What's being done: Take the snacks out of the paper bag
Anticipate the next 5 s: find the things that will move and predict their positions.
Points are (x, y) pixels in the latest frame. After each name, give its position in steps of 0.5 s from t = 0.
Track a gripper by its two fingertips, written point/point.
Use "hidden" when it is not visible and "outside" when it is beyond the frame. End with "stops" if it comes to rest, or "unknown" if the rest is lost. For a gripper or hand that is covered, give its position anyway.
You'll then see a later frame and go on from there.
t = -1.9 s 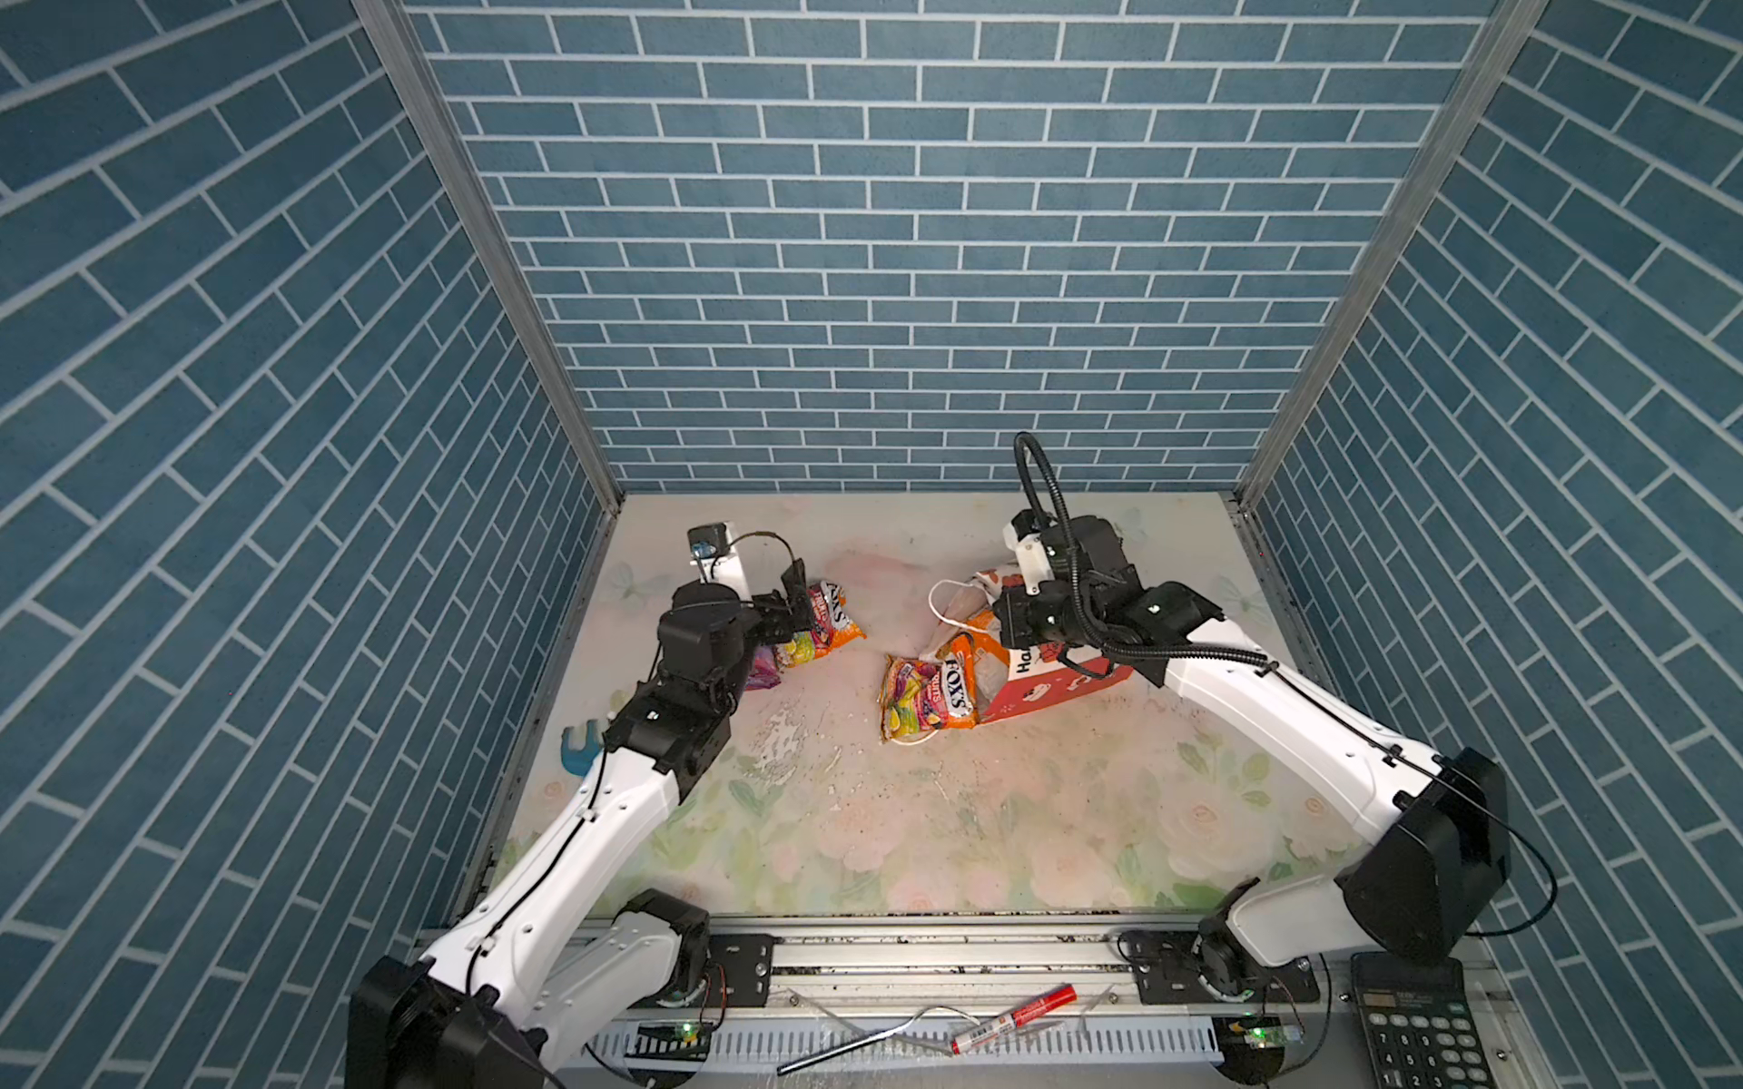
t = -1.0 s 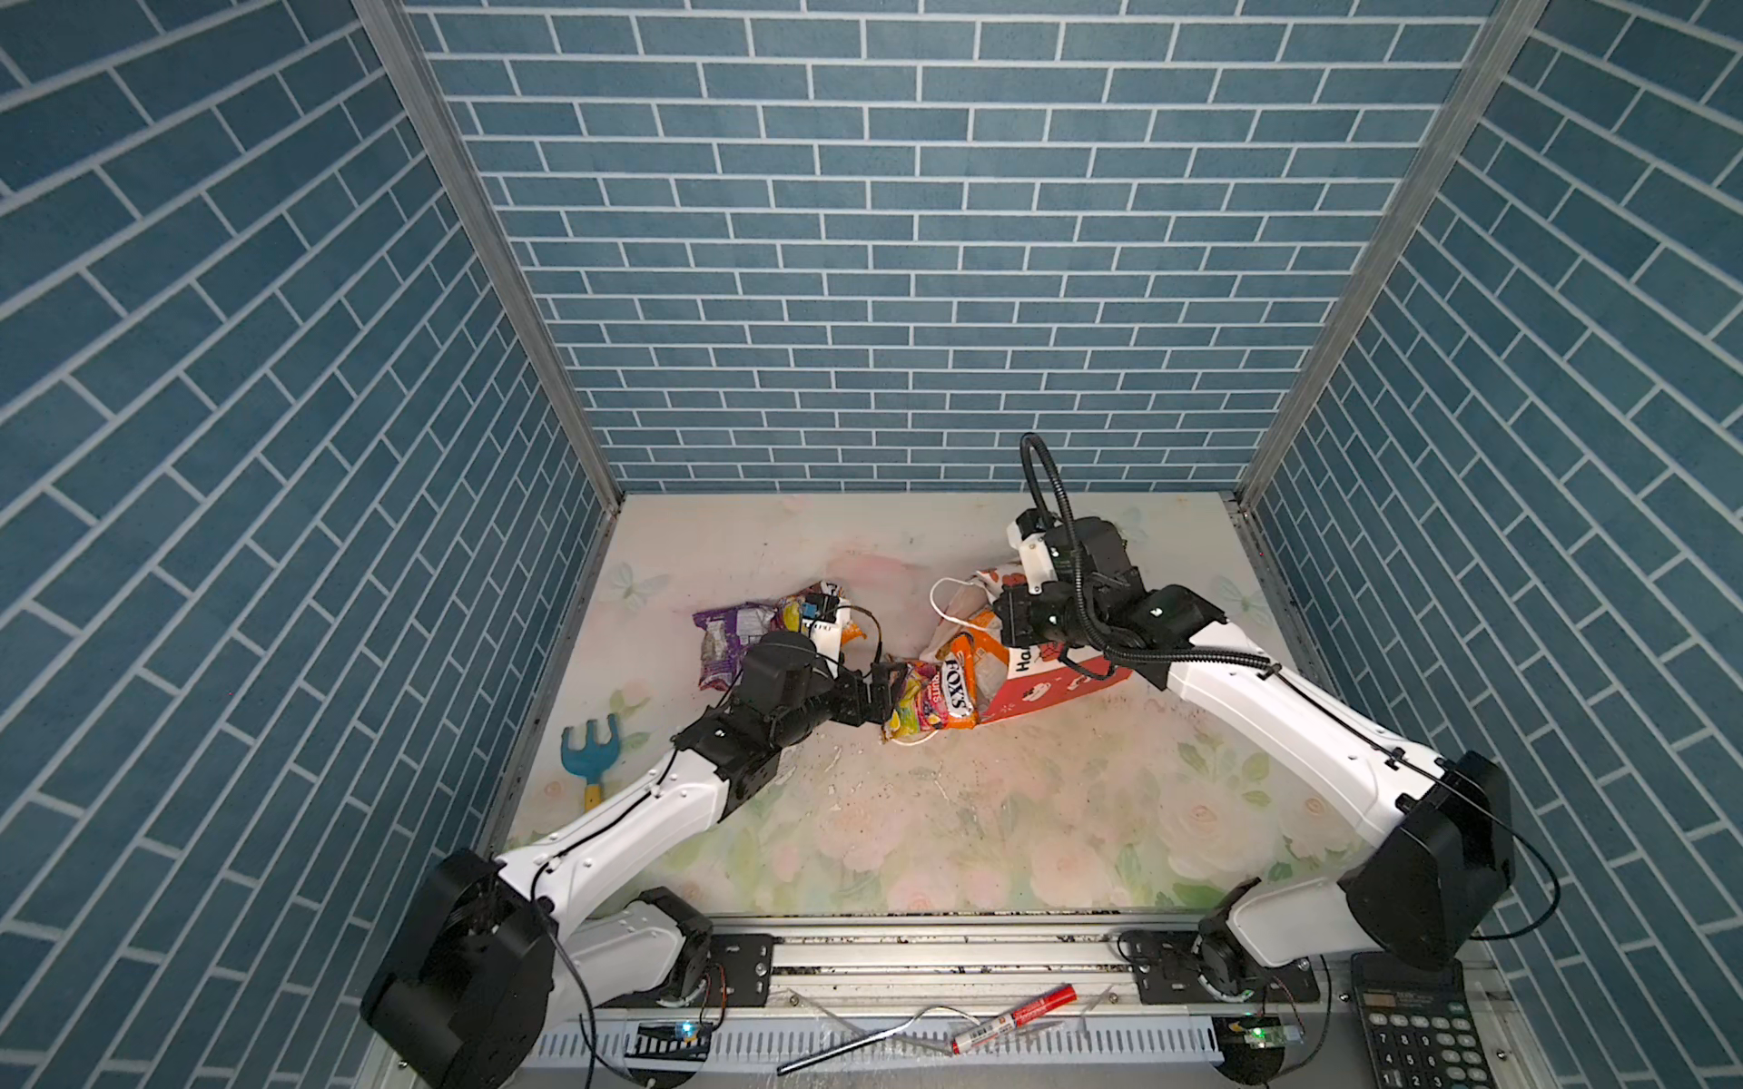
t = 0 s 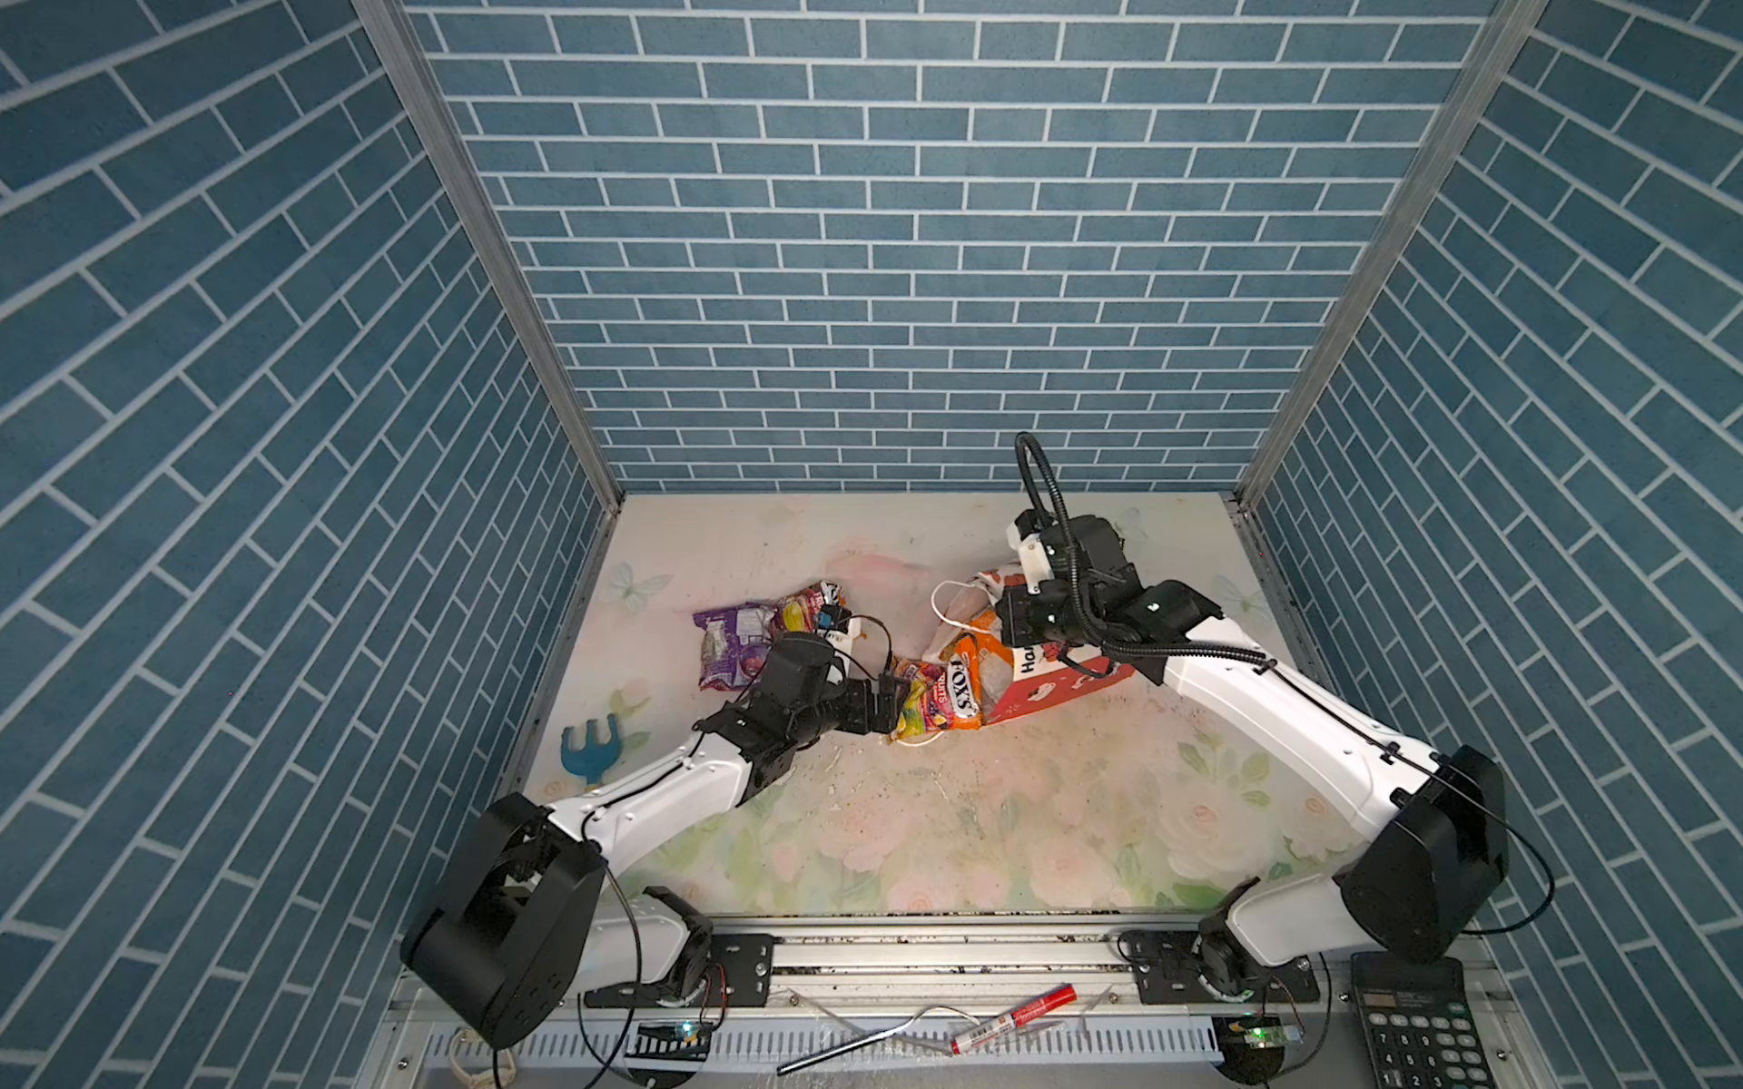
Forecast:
orange Fox's candy packet: (940, 689) (942, 689) (942, 691) (942, 692) (942, 692) (944, 692) (949, 692) (949, 688) (928, 665) (891, 632) (841, 582)
robot's left gripper: (851, 679)/(909, 688) (861, 702)/(917, 708) (865, 701)/(914, 703) (874, 692)/(919, 692) (882, 687)/(922, 686) (892, 690)/(912, 689) (900, 692)/(902, 692) (901, 691)/(902, 691) (893, 659)/(894, 659) (878, 623)/(880, 623) (827, 578)/(829, 578)

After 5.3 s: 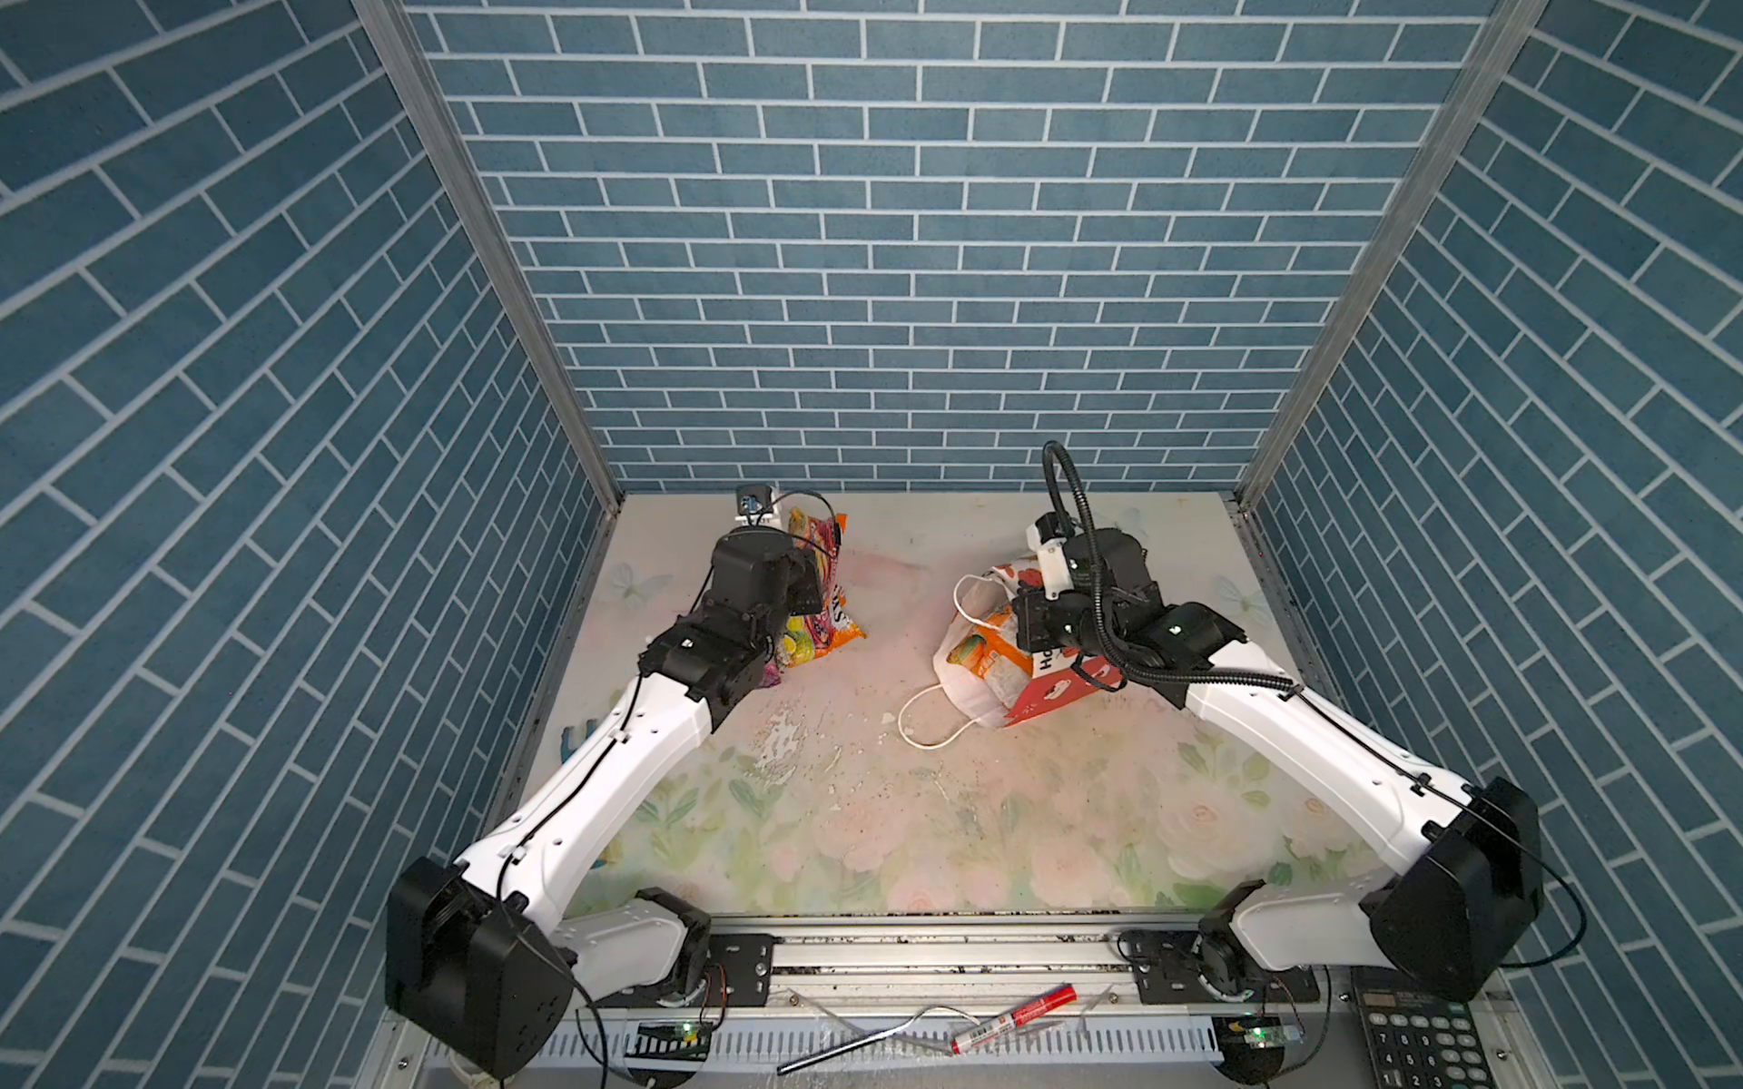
red and white paper bag: (1032, 656) (1032, 653) (1032, 653) (1032, 653) (1032, 653) (1026, 645) (1017, 628) (1009, 609) (1028, 598) (1049, 596) (1019, 610)
orange Fox's candy packet: (814, 555) (741, 558) hidden (752, 564) (736, 566) stops
orange and white snack packet: (991, 659) (991, 656) (991, 656) (991, 656) (991, 656) (977, 650) (965, 635) (955, 617) (975, 594) (998, 581) (952, 605)
teal snack packet: hidden hidden hidden hidden hidden hidden hidden (1005, 585) (1031, 580) (1057, 579) (1065, 580)
robot's left gripper: (790, 552)/(792, 552) (718, 557)/(719, 557) (697, 539)/(699, 539) (735, 548)/(739, 548) (728, 534)/(797, 533) (743, 557)/(813, 550) (743, 567)/(813, 560) (736, 562)/(807, 556) (745, 564)/(815, 558) (750, 562)/(819, 556) (766, 557)/(835, 554)
robot's right gripper: (1014, 605)/(1014, 604) (1015, 603)/(1016, 603) (1016, 602)/(1017, 602) (1015, 603)/(1016, 603) (1017, 603)/(1017, 603) (1012, 584)/(1013, 584) (989, 573)/(990, 573) (1025, 531)/(1026, 532) (1069, 527)/(1069, 527) (1134, 536)/(1137, 538) (1156, 542)/(1192, 558)

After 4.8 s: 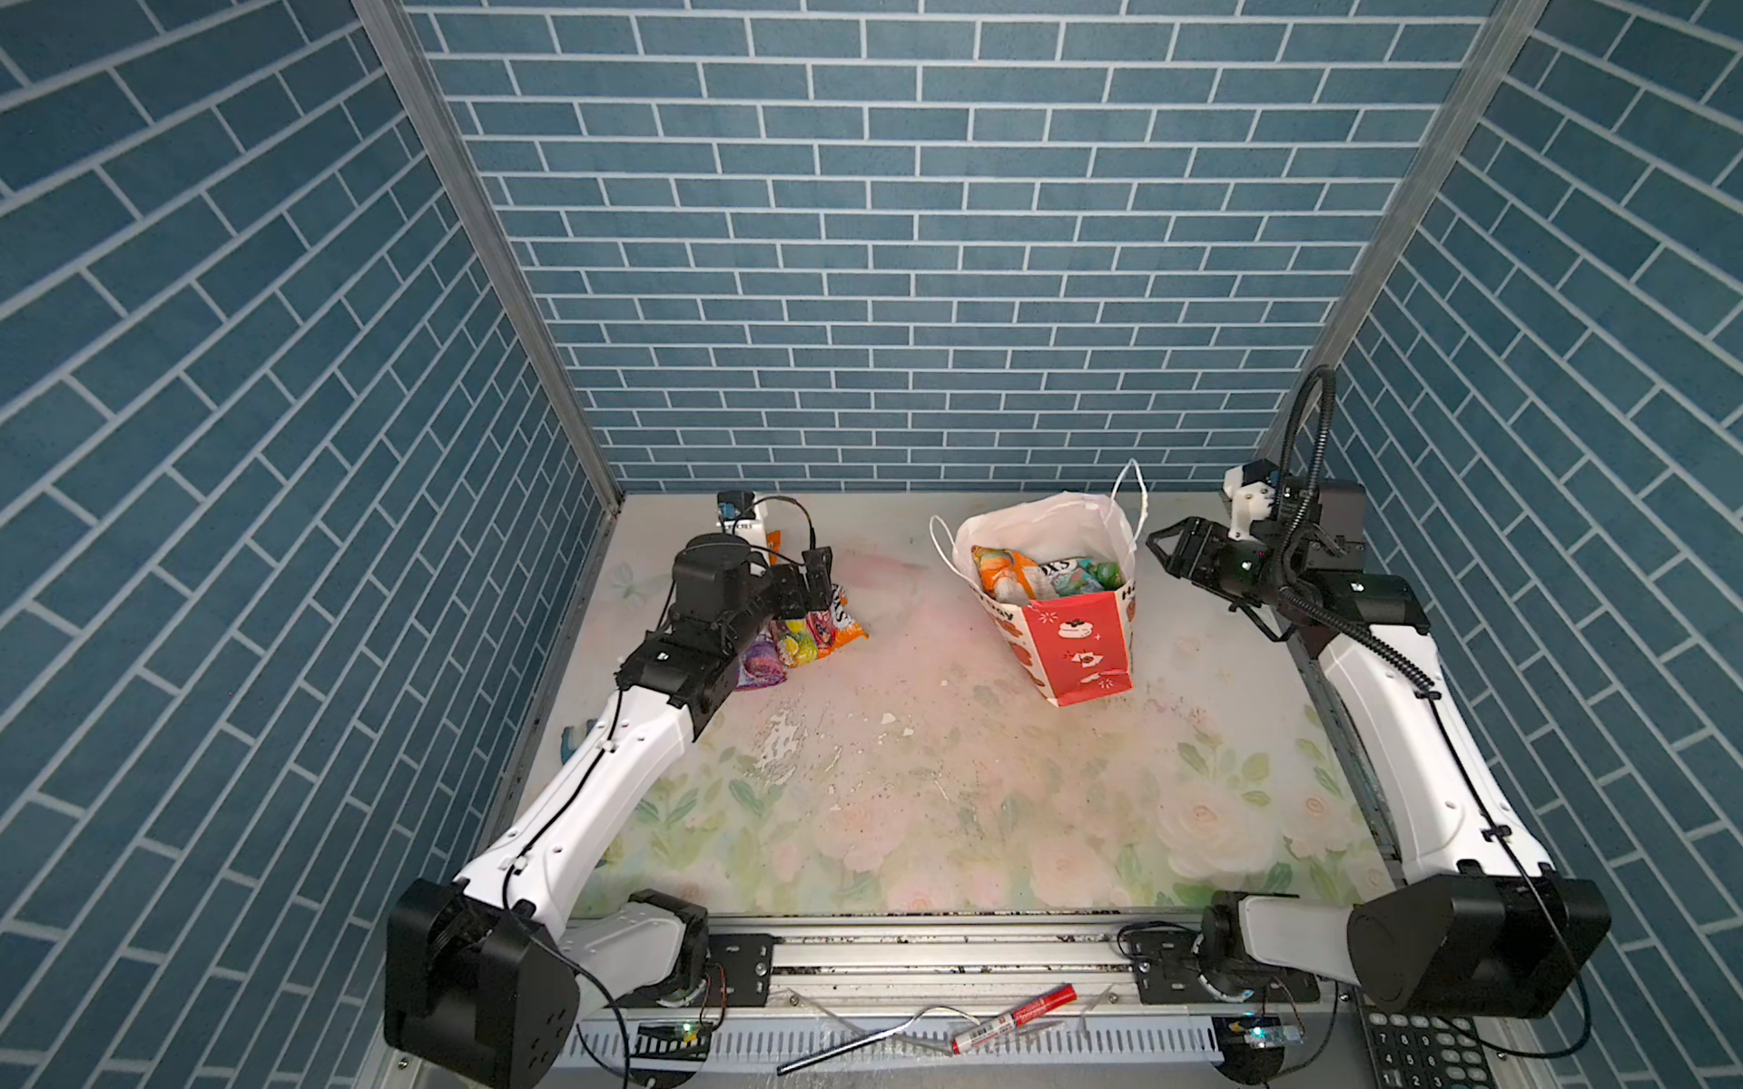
red and white paper bag: (1054, 596) (967, 632) (967, 632) (967, 632) (971, 629) (989, 620) (1003, 620) (1008, 629) (1019, 626) (1038, 634) (1051, 634)
orange and white snack packet: (1005, 580) (871, 643) (877, 645) (877, 645) (880, 646) (896, 647) (908, 640) (915, 629) (929, 637) (948, 637) (970, 653)
teal snack packet: (1065, 580) hidden hidden hidden hidden hidden hidden (953, 610) (967, 621) (989, 621) (1002, 629)
robot's left gripper: (761, 556)/(830, 553) (769, 556)/(838, 553) (705, 568)/(779, 553) (671, 588)/(749, 568) (671, 591)/(748, 571) (685, 592)/(760, 574) (692, 589)/(765, 571) (710, 588)/(781, 574) (764, 581)/(831, 574) (857, 589)/(917, 594) (901, 601)/(953, 607)
robot's right gripper: (1150, 540)/(1184, 555) (1112, 544)/(1150, 555) (929, 595)/(981, 582) (848, 593)/(909, 563) (871, 624)/(918, 588) (909, 598)/(926, 582) (934, 593)/(935, 592) (974, 564)/(975, 563) (1012, 568)/(1013, 568) (1038, 567)/(1039, 567) (1045, 564)/(1047, 564)

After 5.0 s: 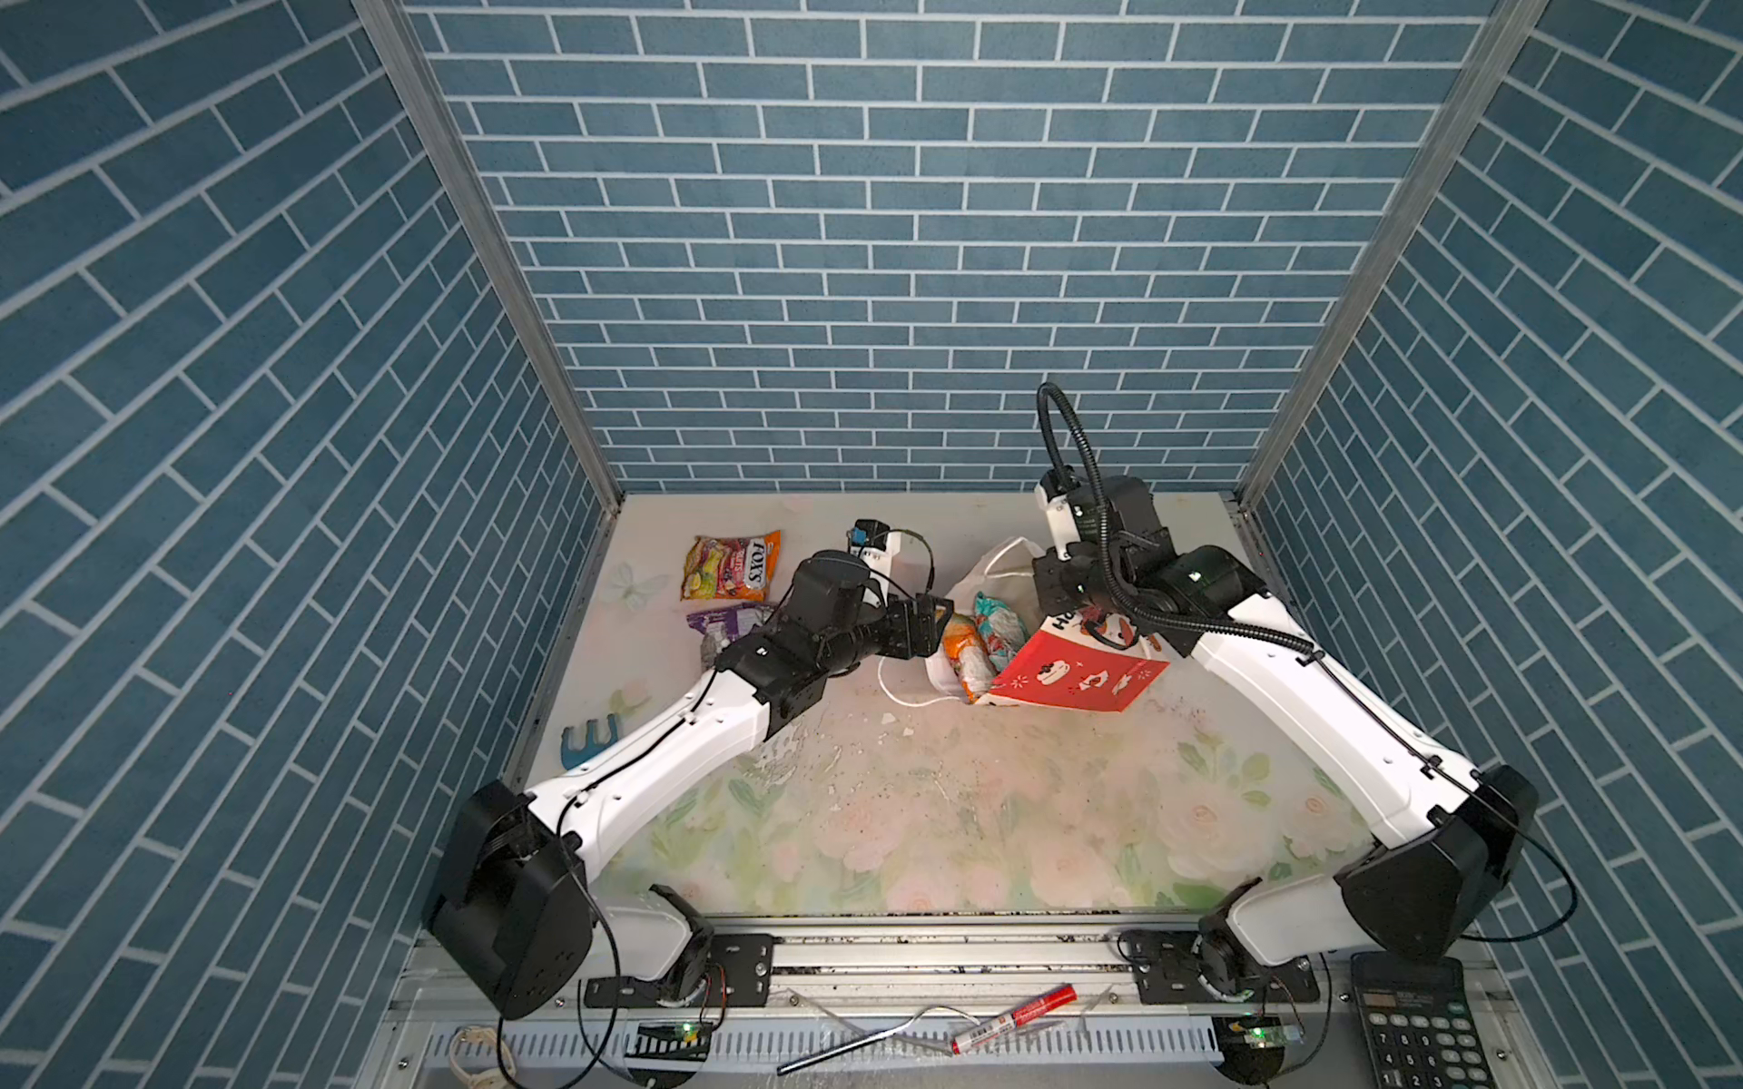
robot's left gripper: (901, 601)/(953, 607) (911, 607)/(955, 613) (900, 612)/(949, 620) (927, 597)/(968, 606) (938, 615)/(973, 621) (925, 618)/(963, 626) (934, 630)/(971, 636) (938, 635)/(972, 640) (947, 638)/(966, 640) (957, 638)/(959, 639) (959, 630)/(960, 630)

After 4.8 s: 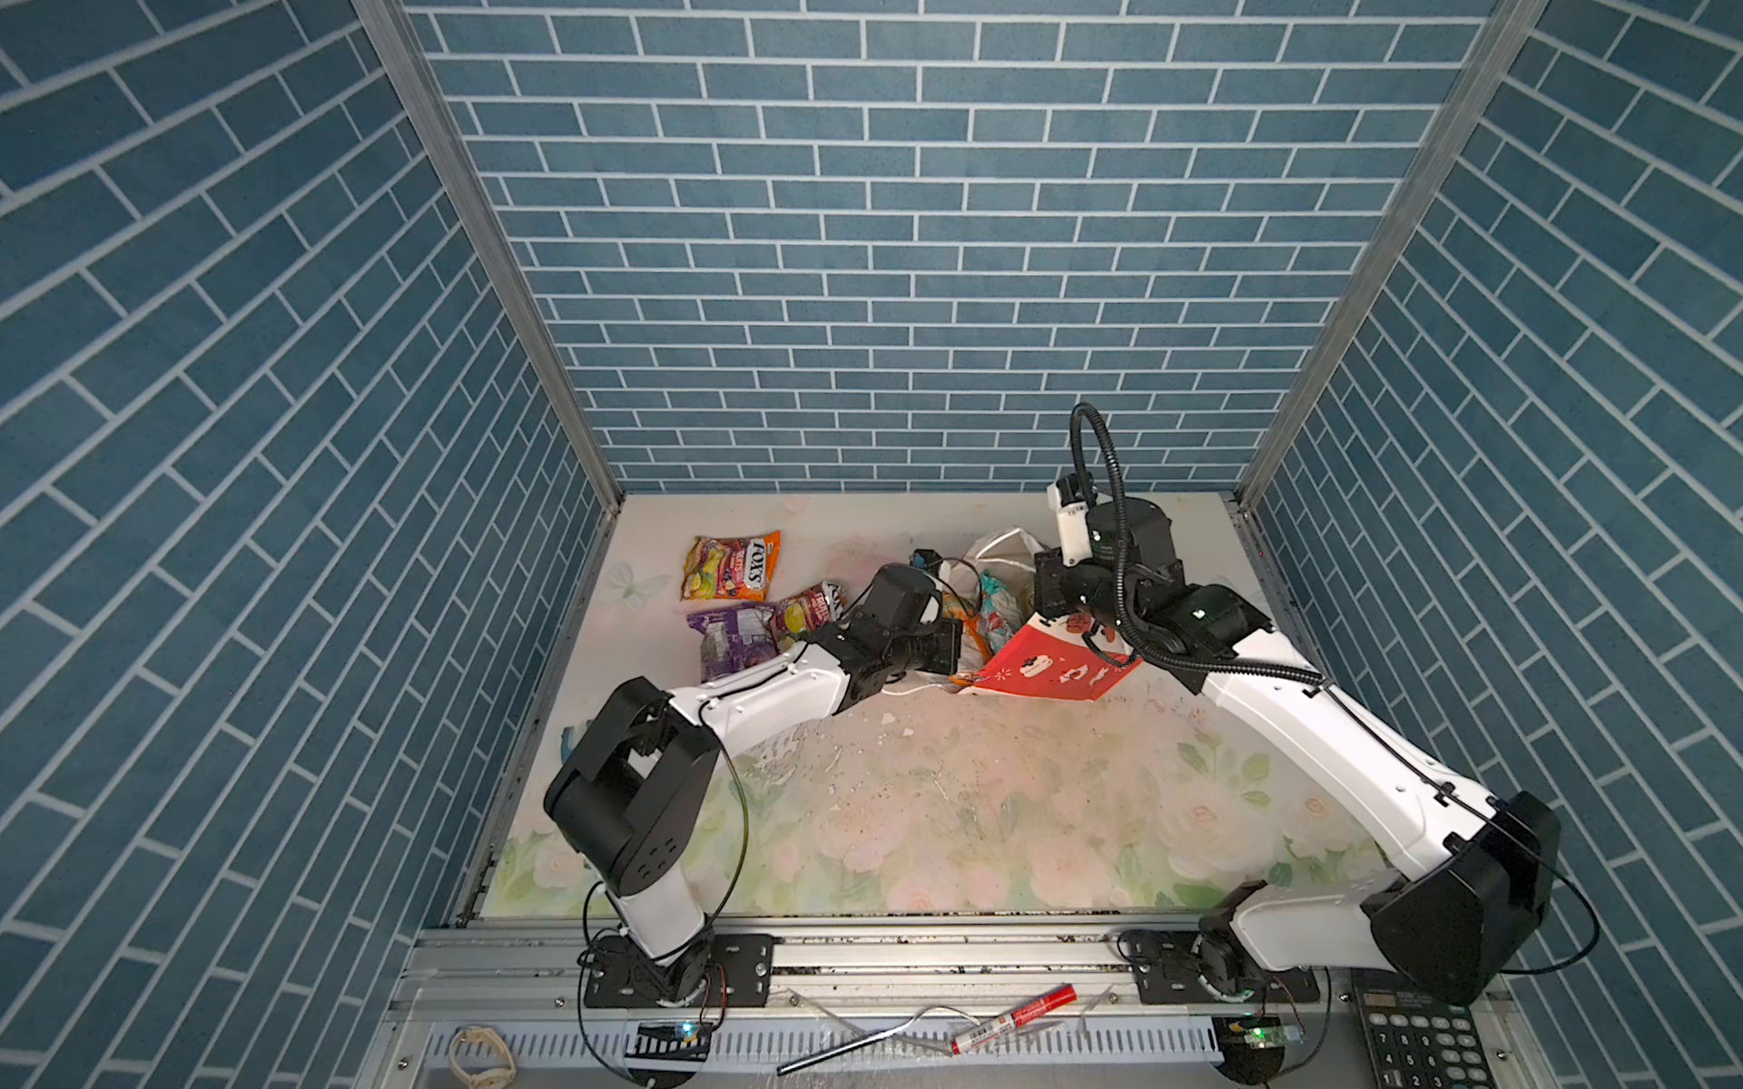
red and white paper bag: (1038, 626) (1035, 626) (1038, 630) (1047, 634) (1058, 638) (1060, 641) stops
orange and white snack packet: (961, 623) (967, 615) (967, 608) (968, 603) (970, 601) (955, 599) (917, 598) (880, 597) (845, 603) (802, 607) (766, 603)
teal snack packet: (999, 610) (1005, 607) (1008, 607) (1017, 615) (1029, 628) (1033, 635) (1036, 642) (1039, 649) stops
robot's left gripper: (959, 636)/(960, 636) (965, 610)/(966, 610) (965, 603)/(966, 603) (956, 589)/(957, 589) (956, 592)/(957, 592) (950, 575)/(951, 575) (935, 562)/(936, 562) (897, 568)/(899, 569) (838, 593)/(840, 593) (804, 615)/(806, 615) (767, 619)/(768, 618)
robot's right gripper: (1037, 558)/(1038, 558) (1037, 556)/(1038, 556) (1042, 557)/(1044, 557) (1058, 570)/(1059, 569) (1061, 581)/(1063, 581) (1070, 583)/(1071, 582) (1078, 588)/(1079, 588) stops

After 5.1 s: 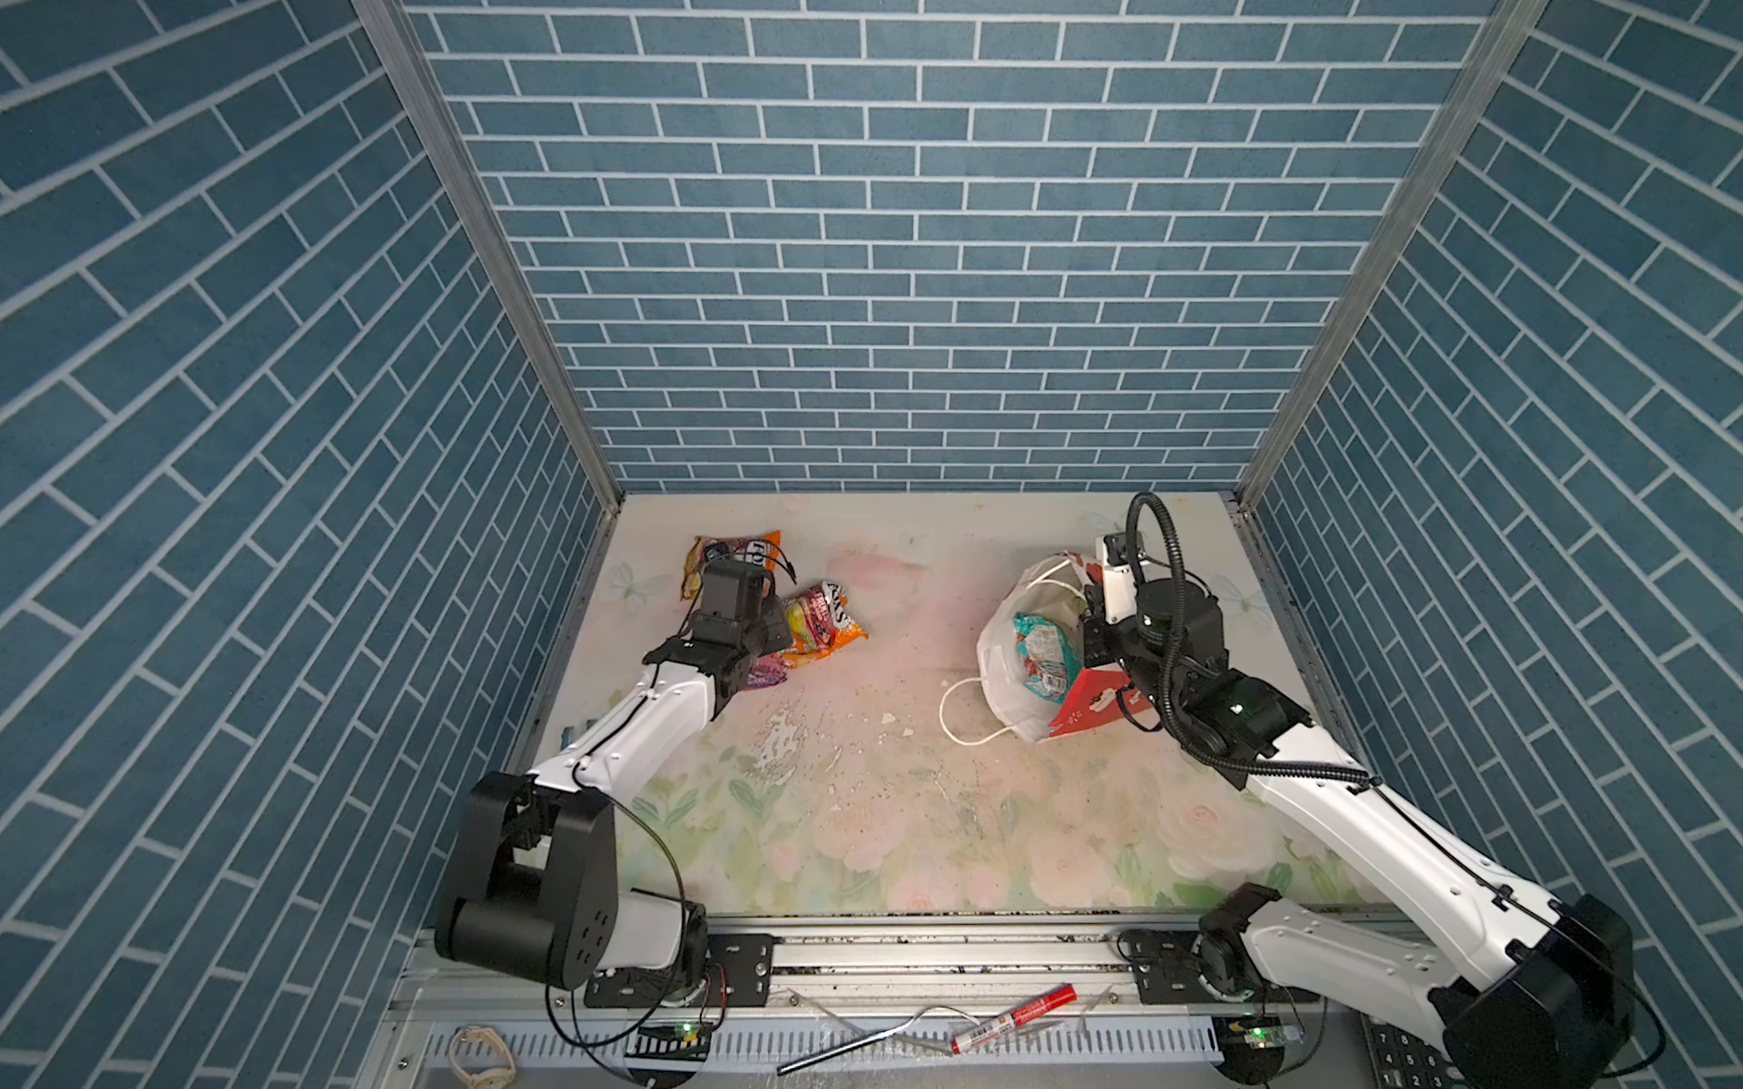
robot's left gripper: (761, 617)/(763, 616) (751, 595)/(752, 594) (734, 591)/(787, 574) (751, 558)/(817, 542) (800, 547)/(872, 545) (845, 543)/(913, 553) (885, 551)/(945, 579) (933, 575)/(983, 607) (962, 589)/(1006, 624) (1006, 605)/(1044, 652) (1017, 618)/(1046, 650)

